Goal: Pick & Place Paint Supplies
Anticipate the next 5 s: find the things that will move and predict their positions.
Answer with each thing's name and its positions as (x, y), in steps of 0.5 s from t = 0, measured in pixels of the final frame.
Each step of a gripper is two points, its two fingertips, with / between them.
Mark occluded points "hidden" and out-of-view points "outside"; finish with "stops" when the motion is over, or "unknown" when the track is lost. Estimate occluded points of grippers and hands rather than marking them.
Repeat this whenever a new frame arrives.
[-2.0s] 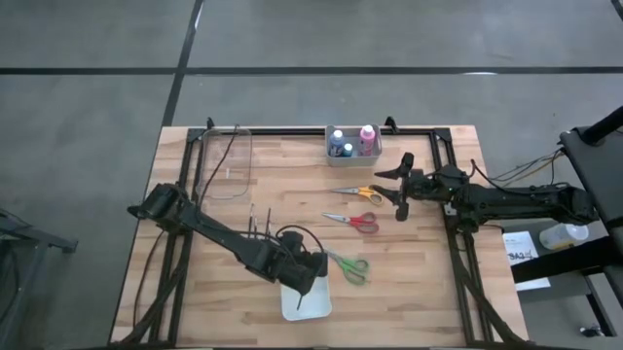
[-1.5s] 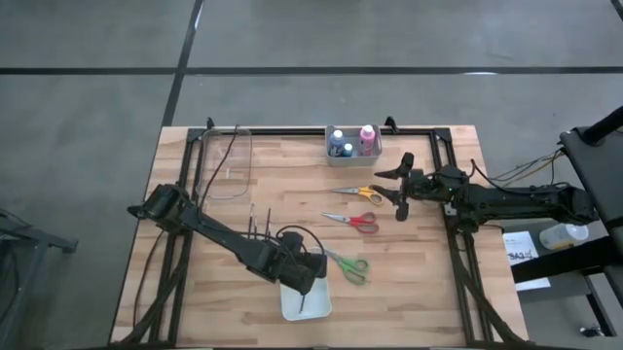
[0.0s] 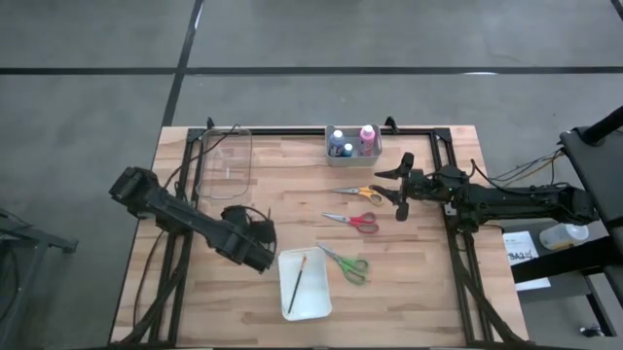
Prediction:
robot's left gripper: (241, 227)/(255, 226) (241, 227)/(253, 226) (243, 223)/(255, 222) (244, 221)/(256, 221) (247, 222)/(255, 222) (251, 222)/(254, 222) stops

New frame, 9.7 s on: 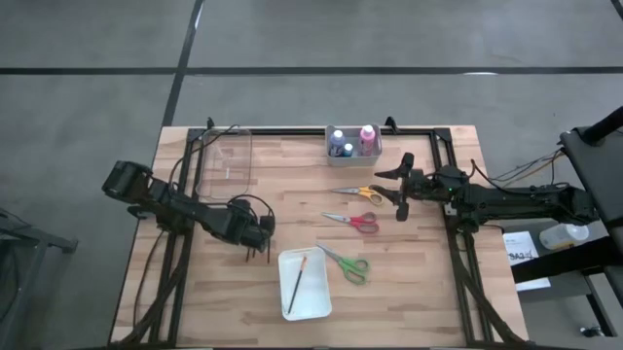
black flat-tipped paintbrush: (251, 237) (255, 236) (258, 234) (272, 245) (286, 256) (297, 270) (301, 277) stops
robot's left gripper: (254, 221)/(255, 221) (256, 219)/(257, 219) (261, 218)/(262, 218) (275, 219)/(277, 219) (289, 234)/(290, 234) (302, 249)/(303, 249) (309, 260)/(310, 260) (307, 261)/(312, 262) (306, 259)/(316, 262) (284, 236)/(295, 238) (260, 224)/(271, 225)

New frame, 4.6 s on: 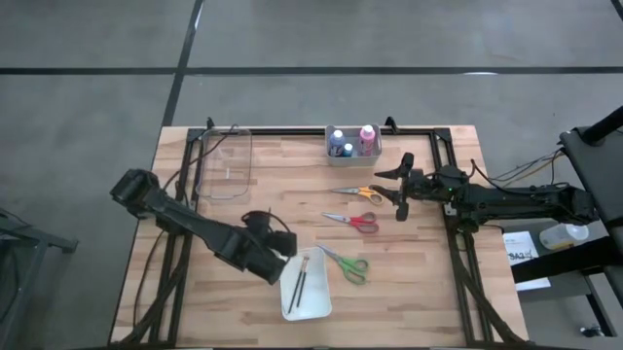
robot's left gripper: (276, 232)/(287, 234) (256, 223)/(267, 223) (252, 220)/(263, 220) (254, 216)/(264, 217) (256, 217)/(266, 218) (254, 220)/(264, 221) (251, 219)/(262, 220) (253, 219)/(259, 220) (254, 219)/(260, 220) (258, 220)/(262, 220) (259, 220)/(260, 220)

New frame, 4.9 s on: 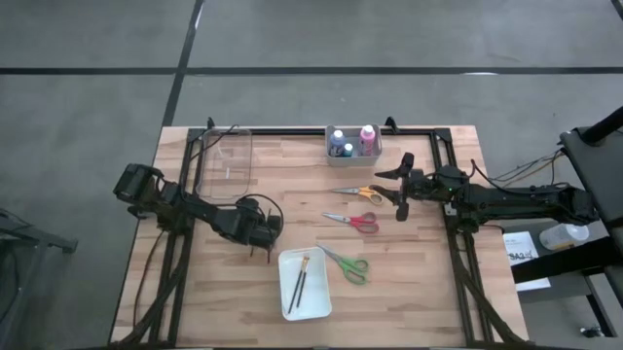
robot's left gripper: (259, 220)/(260, 220) (259, 220)/(260, 220) (259, 220)/(260, 220) (259, 219)/(259, 219) (260, 216)/(260, 216) (260, 217)/(265, 217) (262, 218)/(271, 219) (259, 221)/(269, 224) stops

